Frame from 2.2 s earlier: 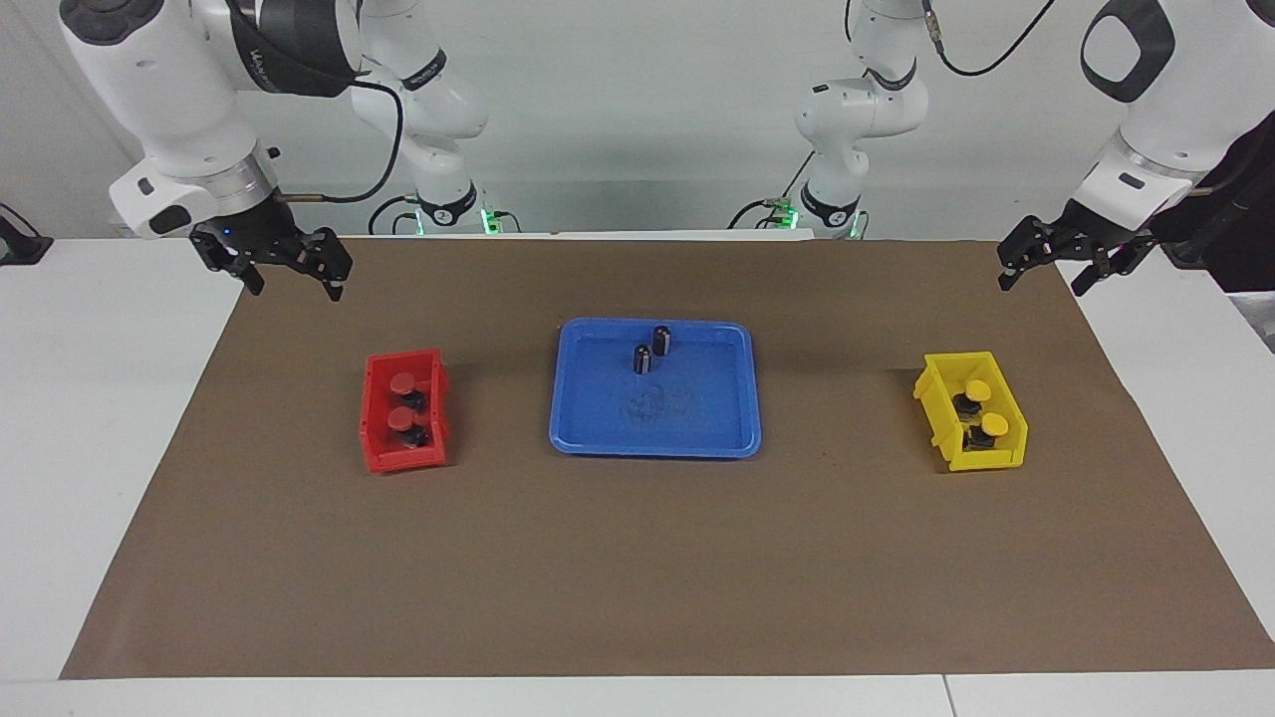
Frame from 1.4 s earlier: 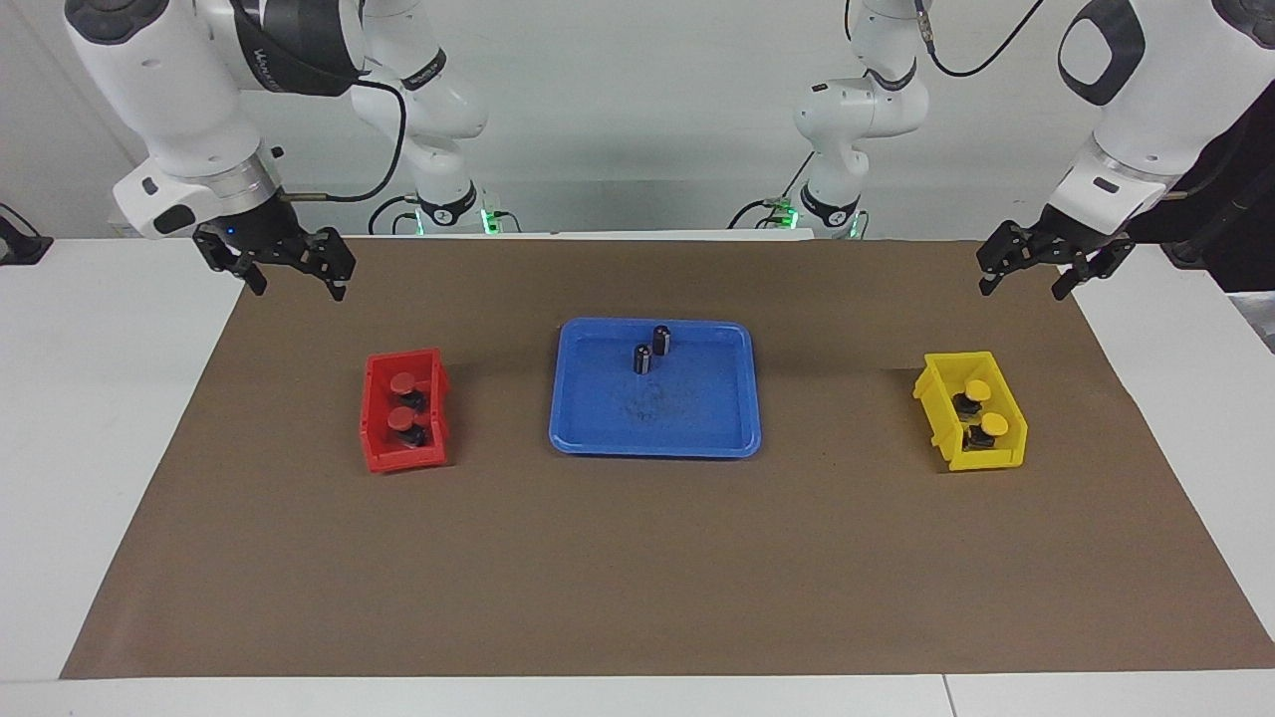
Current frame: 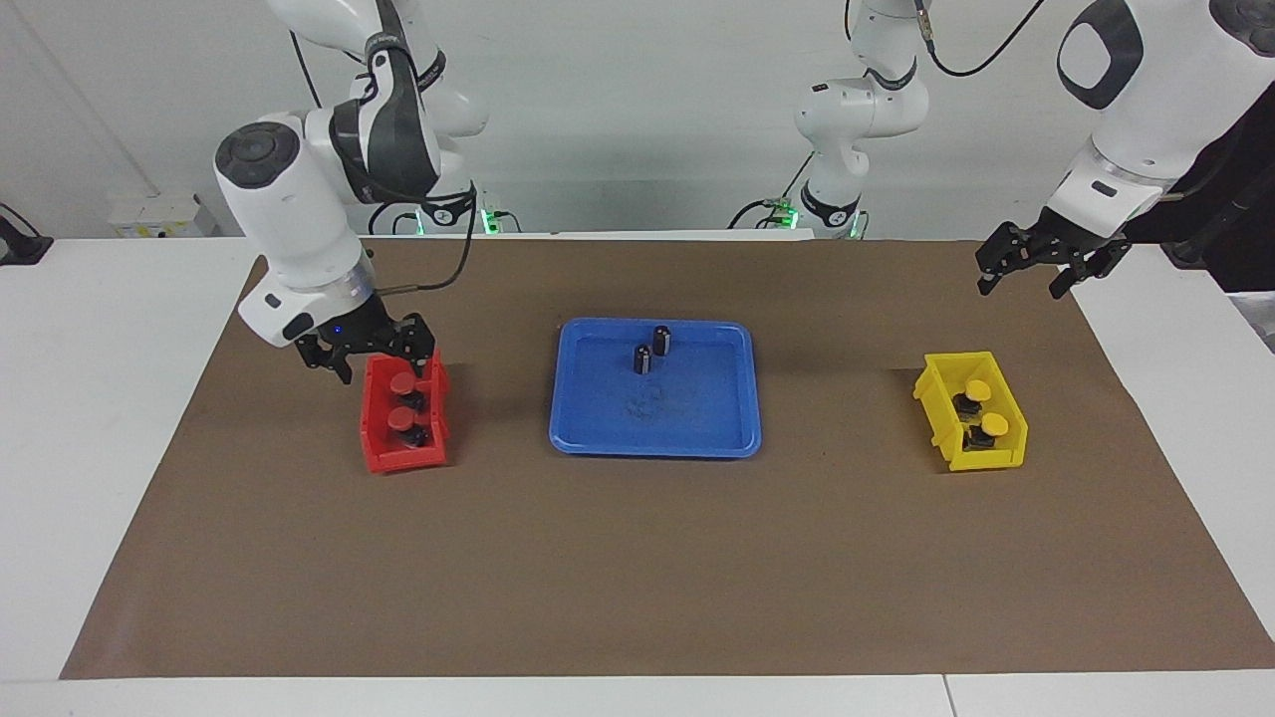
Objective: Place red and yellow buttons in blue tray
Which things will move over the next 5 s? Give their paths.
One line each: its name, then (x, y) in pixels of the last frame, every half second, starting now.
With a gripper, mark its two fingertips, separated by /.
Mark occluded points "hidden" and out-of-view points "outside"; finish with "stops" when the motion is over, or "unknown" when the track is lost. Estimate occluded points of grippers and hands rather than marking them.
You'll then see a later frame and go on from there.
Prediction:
red button: (406, 426) (406, 426) (406, 426) (406, 426) (406, 426) (473, 414) (578, 401) (645, 397) stops
robot's left gripper: (989, 290)/(1055, 292) (978, 288)/(1043, 290) (976, 287)/(1040, 289) (976, 288)/(1040, 290) (976, 288)/(1040, 290) (976, 288)/(1040, 290) (978, 288)/(1042, 290) (1007, 307)/(1070, 307) (1015, 403)/(1058, 401) (999, 430)/(1037, 427) (979, 430)/(1016, 428)
robot's right gripper: (350, 381)/(416, 375) (370, 409)/(417, 406) (374, 419)/(417, 416) (381, 426)/(420, 423) (389, 427)/(414, 425) (397, 407)/(425, 405) (595, 392)/(620, 394) (639, 391)/(662, 394) (623, 392)/(663, 397) (473, 383)/(530, 388) (379, 375)/(428, 373)

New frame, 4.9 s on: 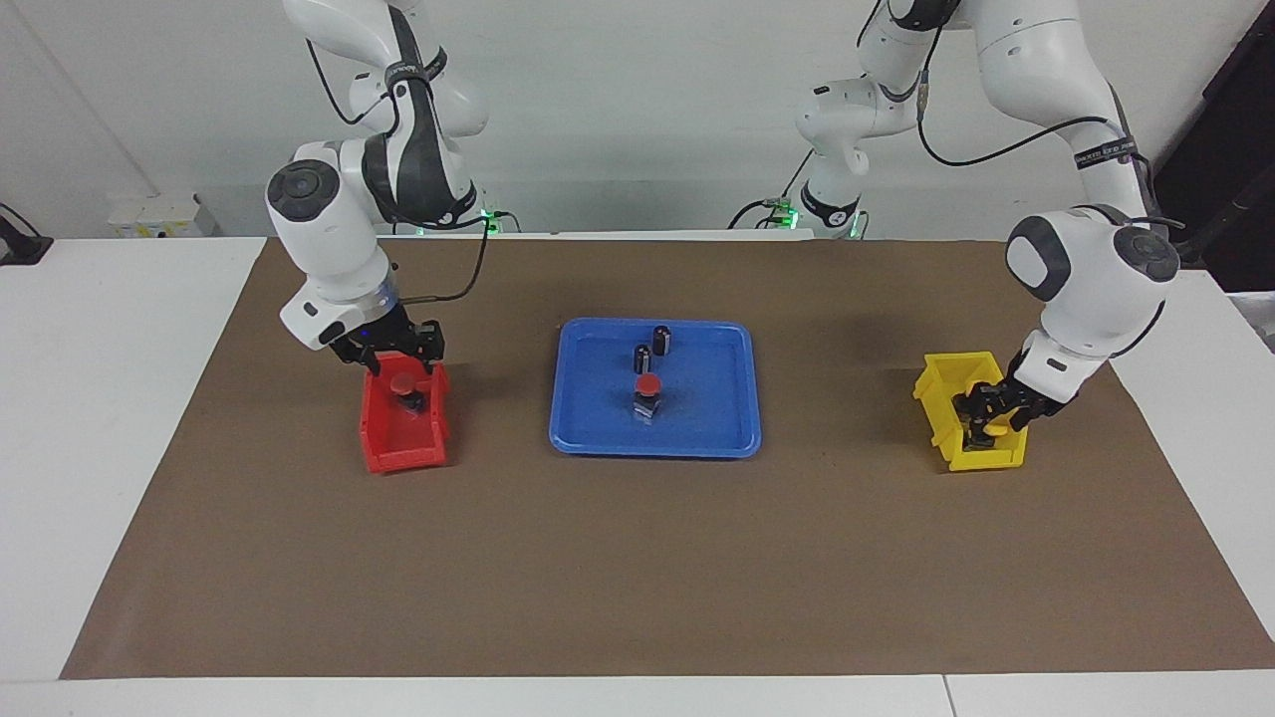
red button: (408, 392) (408, 392) (408, 392) (407, 392) (407, 385) (408, 371) (492, 373) (563, 384) (590, 385) stops
yellow button: (986, 430) (986, 430) (998, 413) (869, 389) (736, 385) (708, 395) (697, 402) stops
robot's left gripper: (978, 430)/(1016, 428) (983, 432)/(1008, 430) (1005, 415)/(1029, 413) (832, 387)/(858, 382) (716, 394)/(740, 391) (693, 399)/(716, 395) (680, 404)/(724, 396) (779, 385)/(832, 369) (942, 380)/(1000, 377) (971, 387)/(1019, 386) (974, 388)/(1010, 388)
robot's right gripper: (379, 372)/(430, 370) (380, 386)/(423, 383) (379, 389)/(419, 386) (386, 387)/(417, 384) (377, 376)/(403, 374) (400, 358)/(429, 356) (475, 365)/(503, 365) (546, 375)/(572, 376) (581, 376)/(604, 376) (578, 378)/(607, 379) (508, 367)/(568, 373)

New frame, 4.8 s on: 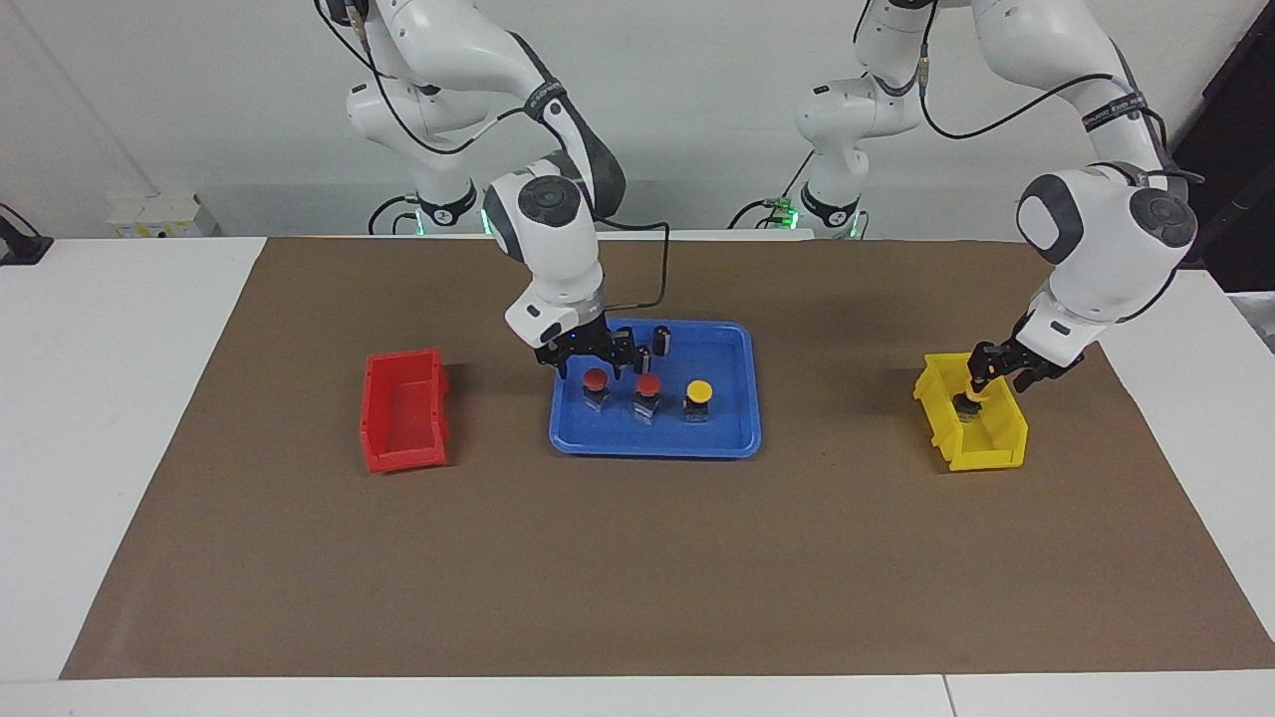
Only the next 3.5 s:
yellow button: (972, 398) (972, 398) (972, 398) (980, 393) (860, 394) (753, 400) (741, 399) (733, 398)
robot's left gripper: (978, 389)/(1018, 388) (968, 391)/(1004, 390) (964, 400)/(993, 399) (976, 391)/(1000, 390) (860, 383)/(886, 379) (742, 402)/(766, 399) (721, 398)/(744, 396) (718, 398)/(760, 393)
robot's right gripper: (566, 377)/(614, 377) (399, 333)/(463, 345) (283, 256)/(352, 264) (262, 258)/(329, 264) stops

